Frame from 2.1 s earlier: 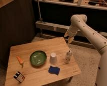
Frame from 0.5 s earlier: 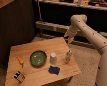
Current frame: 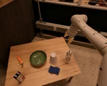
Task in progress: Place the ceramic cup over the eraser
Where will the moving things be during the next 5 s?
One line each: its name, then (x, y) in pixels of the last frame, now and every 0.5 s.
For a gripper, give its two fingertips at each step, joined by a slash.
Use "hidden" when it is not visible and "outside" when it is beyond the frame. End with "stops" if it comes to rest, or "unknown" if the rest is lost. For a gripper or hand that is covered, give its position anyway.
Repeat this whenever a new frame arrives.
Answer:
robot's right gripper: (68, 43)/(64, 36) (67, 46)/(62, 38) (63, 47)/(57, 39) (58, 50)/(51, 44) (55, 53)/(47, 48) (56, 54)/(49, 49) (59, 54)/(52, 49) (58, 57)/(51, 52) (55, 57)/(48, 52) (55, 57)/(48, 52) (55, 57)/(47, 53)

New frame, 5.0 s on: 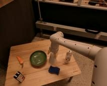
white ceramic cup: (53, 58) (52, 58) (53, 58) (56, 56) (58, 53) (58, 52) (56, 52) (52, 52) (37, 53) (28, 56) (22, 60)
robot's right gripper: (55, 57)/(47, 53) (54, 57)/(48, 54) (51, 56)/(50, 56) (55, 54)/(54, 53) (57, 50)/(57, 49) (58, 49)/(57, 49) (56, 50)/(55, 49) (52, 50)/(51, 49) (36, 51)/(35, 51) (13, 54)/(12, 54) (12, 60)/(11, 60)

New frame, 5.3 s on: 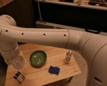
white ceramic cup: (18, 63) (17, 64) (17, 65) (16, 67) (15, 68) (14, 70) (14, 71) (15, 70) (15, 72) (16, 73) (15, 74)
robot's right gripper: (14, 62)/(13, 63) (14, 67)/(13, 67) (14, 66)/(13, 67) (12, 67)/(10, 68) (11, 69)/(9, 70) (9, 71)/(8, 72) (9, 71)/(7, 72) (11, 70)/(10, 71) (11, 72)/(10, 73) (12, 73)/(11, 74) (11, 74)/(9, 75)

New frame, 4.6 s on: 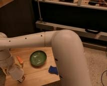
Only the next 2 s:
robot's right gripper: (12, 73)/(11, 74) (11, 74)/(10, 75) (13, 73)/(11, 74) (17, 72)/(10, 76) (22, 68)/(6, 78)

